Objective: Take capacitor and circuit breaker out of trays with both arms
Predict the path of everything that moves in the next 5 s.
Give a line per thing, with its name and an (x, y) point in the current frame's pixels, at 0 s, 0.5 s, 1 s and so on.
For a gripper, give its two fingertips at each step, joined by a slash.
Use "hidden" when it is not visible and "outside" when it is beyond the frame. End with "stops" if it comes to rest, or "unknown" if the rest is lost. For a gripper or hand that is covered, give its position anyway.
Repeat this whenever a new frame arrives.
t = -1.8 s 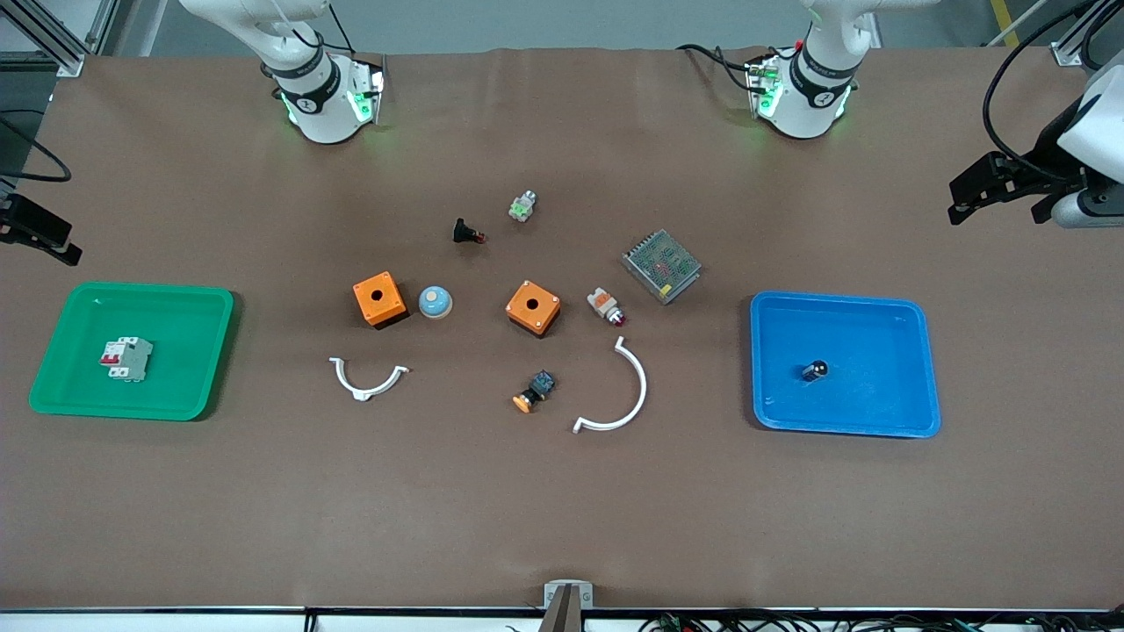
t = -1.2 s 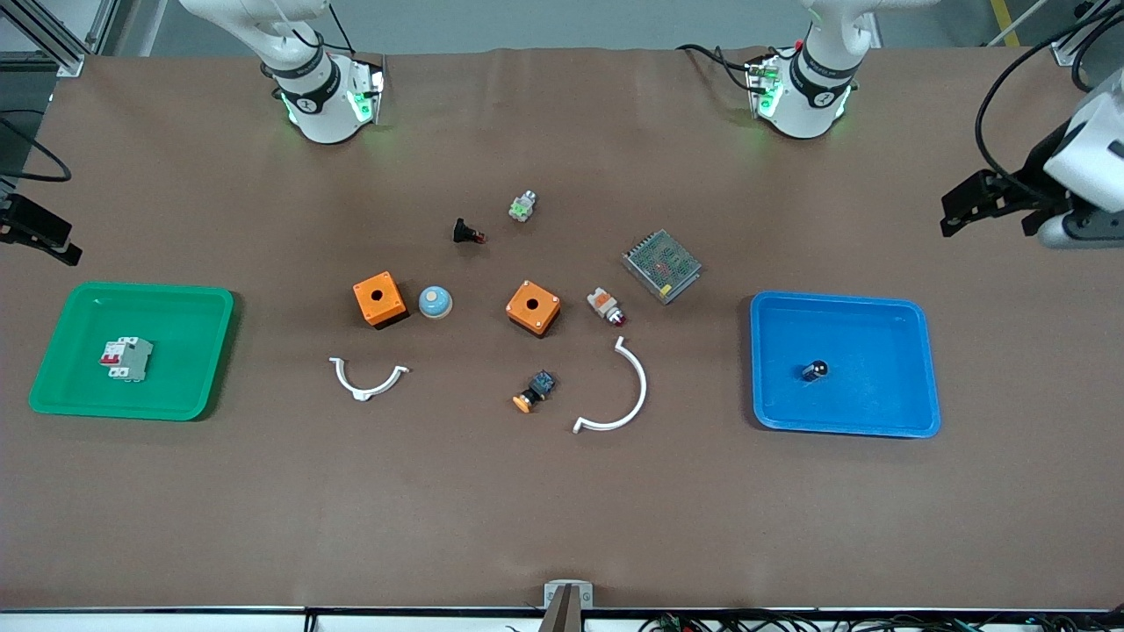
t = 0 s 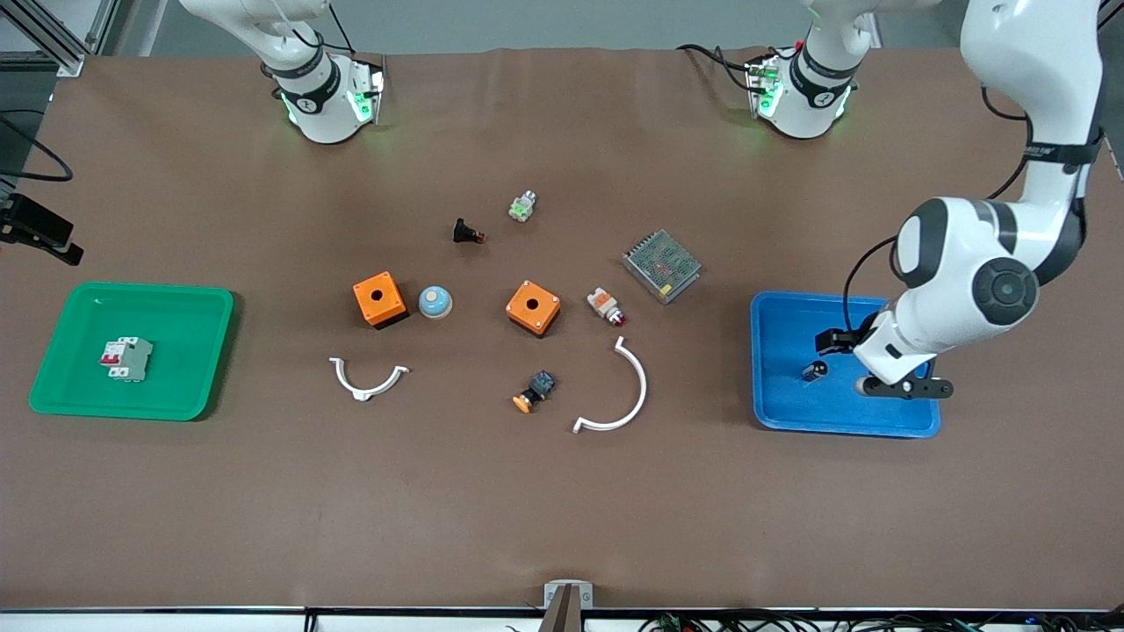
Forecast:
small black capacitor: (815, 370) (815, 370) (815, 370) (811, 369) (787, 363) hidden hidden hidden hidden (592, 339) (592, 339)
white and red circuit breaker: (126, 358) (126, 358) (126, 358) (126, 358) (126, 358) (126, 358) (126, 358) (127, 358) (129, 357) (154, 350) (220, 334)
robot's left gripper: (822, 351)/(869, 353) (806, 361)/(840, 362) (802, 372)/(828, 373) (808, 375)/(825, 376) (785, 366)/(804, 367) (677, 348)/(697, 347) (606, 344)/(623, 340) (580, 337)/(596, 333) (576, 354)/(611, 345) (673, 391)/(728, 375) (826, 390)/(889, 375)
robot's right gripper: outside/(76, 259) (14, 256)/(90, 257) (38, 263)/(109, 265) (27, 309)/(87, 309) (20, 343)/(74, 339) (57, 366)/(106, 363) (83, 362)/(128, 361) (97, 360)/(129, 359) (105, 360)/(124, 359) (95, 352)/(114, 351) (99, 329)/(122, 327)

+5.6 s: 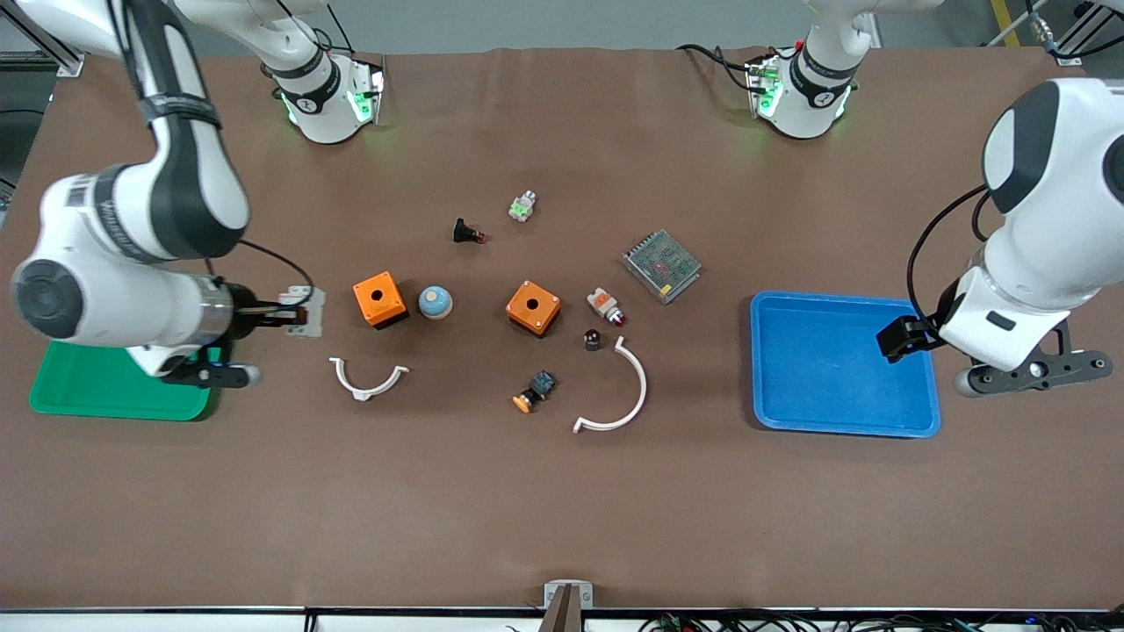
white and red circuit breaker: (304, 312) (392, 319) (449, 324) (462, 328) stops
robot's left gripper: (891, 357)/(961, 346) (889, 324)/(959, 313) (891, 313)/(960, 303) (894, 305)/(964, 294) (895, 305)/(964, 294) (895, 305)/(964, 293) (893, 304)/(963, 293) (895, 297)/(962, 286) (914, 258)/(986, 255) (920, 240)/(995, 241) (922, 230)/(997, 230)
robot's right gripper: (283, 315)/(305, 316) (385, 319)/(406, 322) (436, 319)/(456, 322) (449, 325)/(468, 327) (445, 323)/(475, 327) (403, 275)/(453, 283) (268, 224)/(323, 229) (117, 230)/(179, 229) (64, 227)/(133, 227) (54, 229)/(123, 229) (40, 228)/(113, 230)

